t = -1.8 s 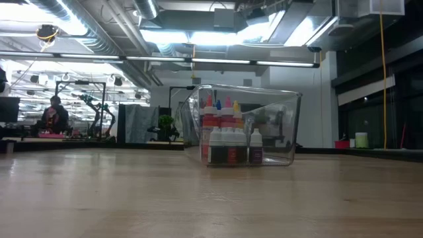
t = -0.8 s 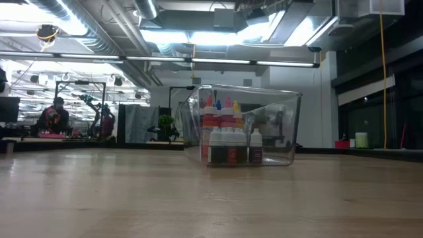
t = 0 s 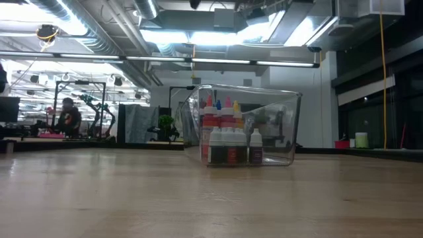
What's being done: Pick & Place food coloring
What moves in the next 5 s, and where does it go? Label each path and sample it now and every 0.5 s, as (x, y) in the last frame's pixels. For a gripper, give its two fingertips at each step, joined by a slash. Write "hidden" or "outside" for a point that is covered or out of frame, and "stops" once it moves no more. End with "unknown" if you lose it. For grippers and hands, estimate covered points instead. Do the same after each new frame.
small dark red food coloring bottle: hidden (243, 34) (251, 53) (242, 76) (231, 108) (227, 125) (223, 136) (224, 136) hidden hidden hidden
robot's left gripper: outside (236, 41)/(235, 41) (243, 54)/(240, 56) (237, 71)/(232, 73) (229, 110)/(222, 111) (227, 118)/(221, 120) (224, 132)/(217, 133) (225, 135)/(216, 136) (229, 133)/(214, 135) (237, 110)/(219, 115) (234, 38)/(217, 30)

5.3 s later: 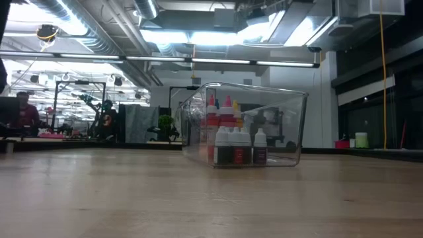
robot's left gripper: outside outside outside outside outside (105, 25)/(105, 5) (114, 43)/(112, 25) (118, 62)/(119, 47) (117, 79)/(118, 66) stops
robot's right gripper: outside outside outside outside outside/(279, 15) (270, 4)/(275, 33) (276, 8)/(276, 39) outside/(274, 29) (293, 6)/(282, 38) (309, 24)/(295, 54) (324, 23)/(309, 52)

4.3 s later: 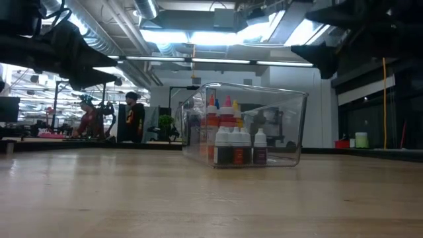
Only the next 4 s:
robot's right gripper: (303, 16)/(290, 48) (321, 19)/(306, 50) (328, 25)/(317, 51) (336, 35)/(327, 59) (327, 59)/(330, 78) stops

